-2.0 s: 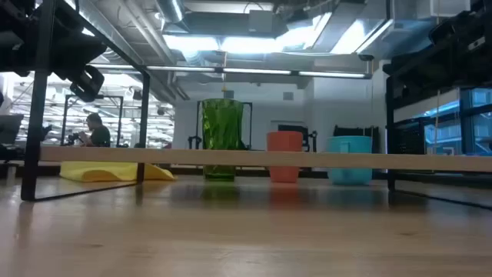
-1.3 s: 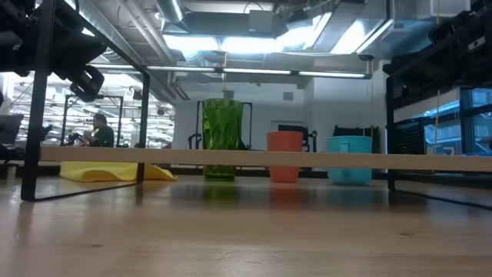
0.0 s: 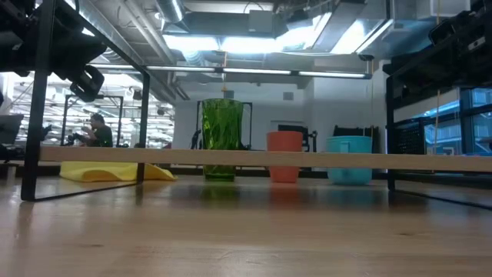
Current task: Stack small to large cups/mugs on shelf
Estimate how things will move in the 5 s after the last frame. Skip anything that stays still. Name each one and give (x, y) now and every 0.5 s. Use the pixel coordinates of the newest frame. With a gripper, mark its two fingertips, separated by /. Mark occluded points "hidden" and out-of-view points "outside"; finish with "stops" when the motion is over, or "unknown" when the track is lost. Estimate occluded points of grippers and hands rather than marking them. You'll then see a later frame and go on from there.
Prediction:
robot's left gripper: (104, 47)/(101, 43) (104, 47)/(101, 43) (104, 47)/(101, 43) (104, 47)/(101, 43) (122, 47)/(120, 43) (116, 13)/(114, 10) (111, 12)/(110, 8) outside outside outside outside
robot's right gripper: (392, 62)/(384, 69) (392, 62)/(384, 69) (392, 62)/(384, 69) (392, 59)/(384, 68) outside/(404, 6) outside outside outside outside outside outside

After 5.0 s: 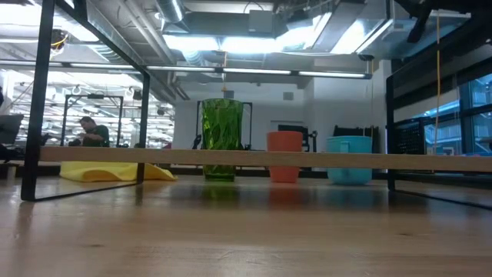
robot's left gripper: outside outside outside outside outside (197, 24)/(197, 22) (226, 64)/(226, 64) (216, 79)/(214, 77) (222, 91)/(220, 89) (221, 100)/(219, 100) (220, 100)/(218, 100)

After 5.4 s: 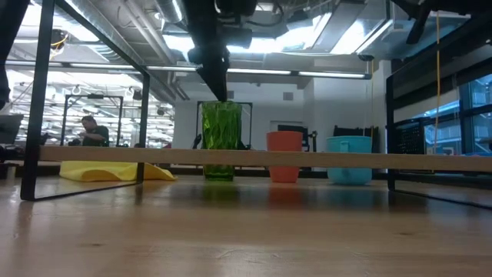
green faceted tumbler: (221, 139) (222, 139) (220, 137) (205, 65) (175, 61) (157, 48) (155, 69) (150, 68) stops
robot's left gripper: (224, 103)/(223, 103) (224, 109)/(222, 110) (220, 110)/(220, 110) (206, 30)/(206, 30) (177, 16)/(177, 16) outside (165, 22)/(165, 22) (163, 15)/(163, 15) (165, 20)/(166, 18) (165, 22)/(167, 19) (166, 9)/(168, 6)
robot's right gripper: outside outside outside outside/(377, 5) (377, 1)/(375, 14) (375, 14)/(373, 27) (380, 1)/(376, 16) outside/(379, 11) stops

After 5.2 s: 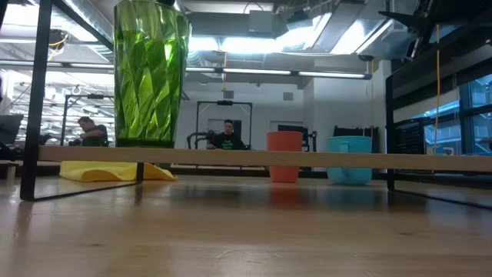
robot's left gripper: (167, 5)/(168, 2) outside outside outside outside outside outside outside outside outside outside
robot's right gripper: outside/(378, 12) (382, 1)/(379, 17) outside outside outside outside outside outside outside outside outside

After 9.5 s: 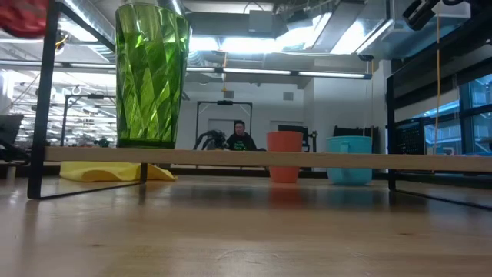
red faceted tumbler: (22, 8) (143, 0) hidden (255, 5) (264, 25) (258, 48) (257, 46) (256, 46) (255, 45) (253, 43) (251, 44)
robot's left gripper: outside outside outside outside outside (231, 8)/(231, 8) stops
robot's right gripper: outside outside outside outside outside/(396, 2) outside outside outside outside/(311, 2) (287, 11)/(280, 20) (283, 15)/(278, 27)

